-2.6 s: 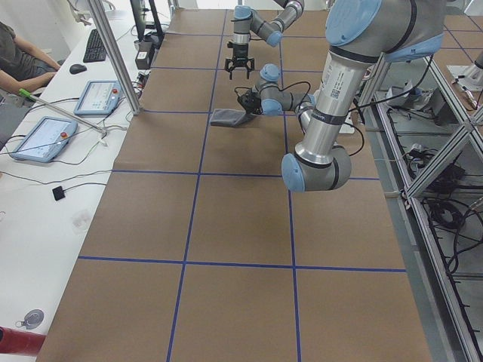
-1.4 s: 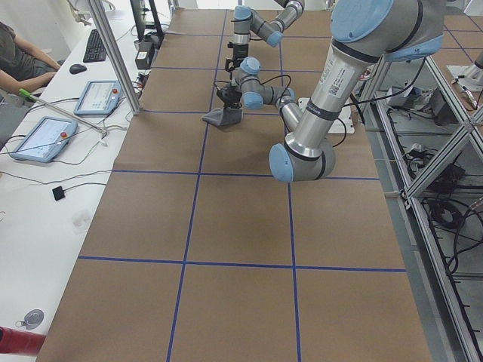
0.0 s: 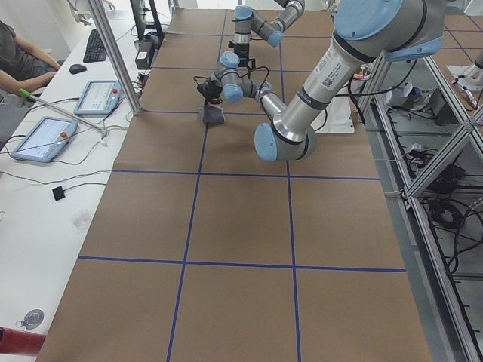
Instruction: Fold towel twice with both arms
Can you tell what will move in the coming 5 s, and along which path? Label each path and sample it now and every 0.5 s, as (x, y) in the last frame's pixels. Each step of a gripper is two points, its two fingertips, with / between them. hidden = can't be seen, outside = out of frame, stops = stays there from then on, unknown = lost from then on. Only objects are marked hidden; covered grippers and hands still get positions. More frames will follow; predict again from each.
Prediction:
robot's left gripper: (206, 104)/(205, 103) (203, 102)/(203, 102) (202, 100)/(202, 100) (200, 99)/(200, 99) (202, 99)/(196, 92) (203, 94)/(192, 82) (203, 99)/(191, 87) (208, 113)/(195, 100) (209, 116)/(196, 103) stops
robot's right gripper: (232, 80)/(248, 79) (231, 78)/(246, 78) (231, 77)/(246, 76) (231, 76)/(246, 75) (232, 75)/(246, 73) (232, 75)/(247, 74) (229, 84)/(244, 84) (219, 96)/(234, 96) (216, 105)/(228, 104) (213, 106)/(224, 105) (212, 107)/(222, 106)

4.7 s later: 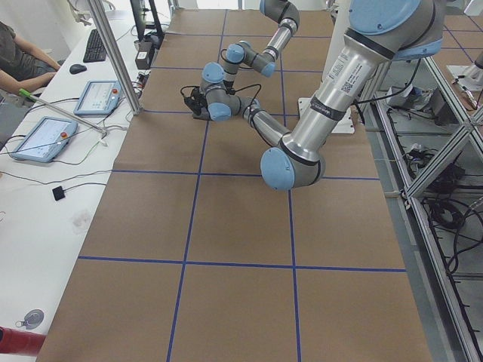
robot's left gripper: (210, 117)/(197, 103) (210, 118)/(198, 104) (210, 118)/(197, 105) (210, 118)/(198, 105) (210, 118)/(198, 105) (211, 118)/(199, 105) (212, 119)/(199, 106) (212, 119)/(199, 106) (212, 119)/(200, 106) (211, 120)/(199, 106) (220, 147)/(214, 129)
robot's right gripper: (212, 106)/(223, 105) (212, 107)/(222, 106) (216, 107)/(217, 107) (213, 103)/(213, 103) (210, 99)/(210, 99) (213, 94)/(213, 94) (213, 93)/(213, 93) (212, 92)/(212, 92) (205, 89)/(213, 88) (200, 79)/(213, 76) (208, 58)/(218, 53)

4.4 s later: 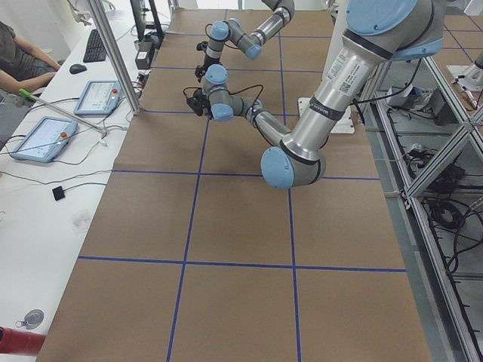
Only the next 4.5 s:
robot's left gripper: (211, 119)/(199, 105) (218, 141)/(211, 124) (226, 182)/(228, 164) (234, 212)/(241, 192) (236, 226)/(242, 203) (232, 230)/(237, 207) (231, 234)/(232, 210) (228, 235)/(228, 210) (227, 233)/(227, 208) (225, 232)/(226, 207)
robot's right gripper: (200, 81)/(213, 79) (207, 62)/(217, 57) (221, 41)/(227, 34) (235, 24)/(237, 18) (238, 16)/(238, 10) stops

